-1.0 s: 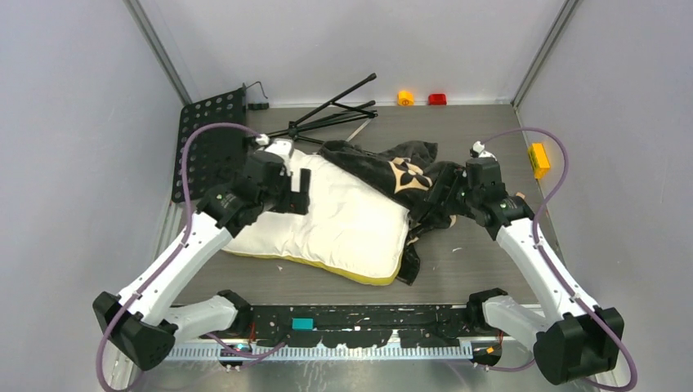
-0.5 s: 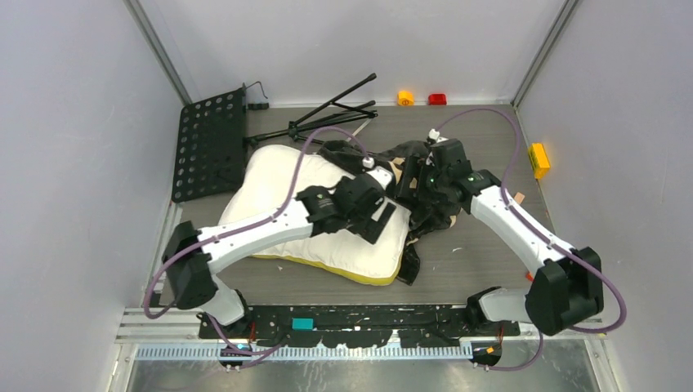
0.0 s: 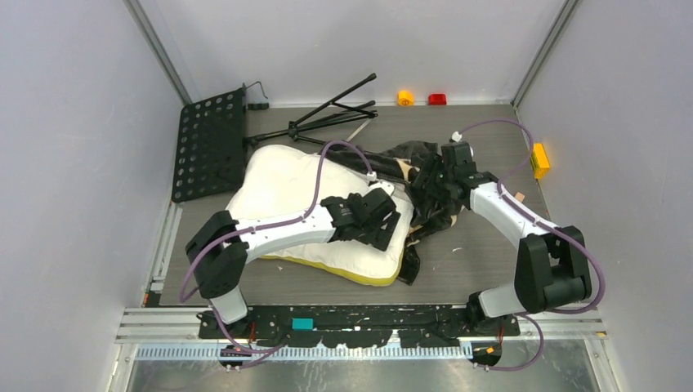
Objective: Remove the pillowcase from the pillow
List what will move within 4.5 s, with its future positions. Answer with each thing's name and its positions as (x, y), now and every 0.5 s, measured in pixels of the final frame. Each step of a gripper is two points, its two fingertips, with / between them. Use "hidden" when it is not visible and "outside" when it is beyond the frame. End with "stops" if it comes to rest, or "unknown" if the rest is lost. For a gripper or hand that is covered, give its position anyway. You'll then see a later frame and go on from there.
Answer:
white pillow with yellow edge: (323, 215) (305, 208) (292, 207) (296, 204) (306, 200) (323, 193) (332, 197) stops
black floral pillowcase: (408, 193) (406, 201) (405, 203) (445, 171) (486, 139) (481, 148) stops
robot's left gripper: (356, 229)/(384, 241) (331, 224)/(332, 224) (282, 215)/(283, 215) (280, 195)/(281, 195) (305, 192)/(306, 192) (340, 165)/(351, 166) (286, 163)/(321, 169) (248, 194)/(281, 196) (236, 195)/(267, 193) (238, 185)/(268, 184)
robot's right gripper: (413, 184)/(431, 193) (435, 174)/(440, 177) (448, 170)/(453, 174) (488, 106)/(488, 106) (497, 50)/(516, 72) (492, 107)/(514, 127) (472, 169)/(495, 185) (463, 181)/(491, 193) (458, 188)/(485, 198) (455, 185)/(483, 192)

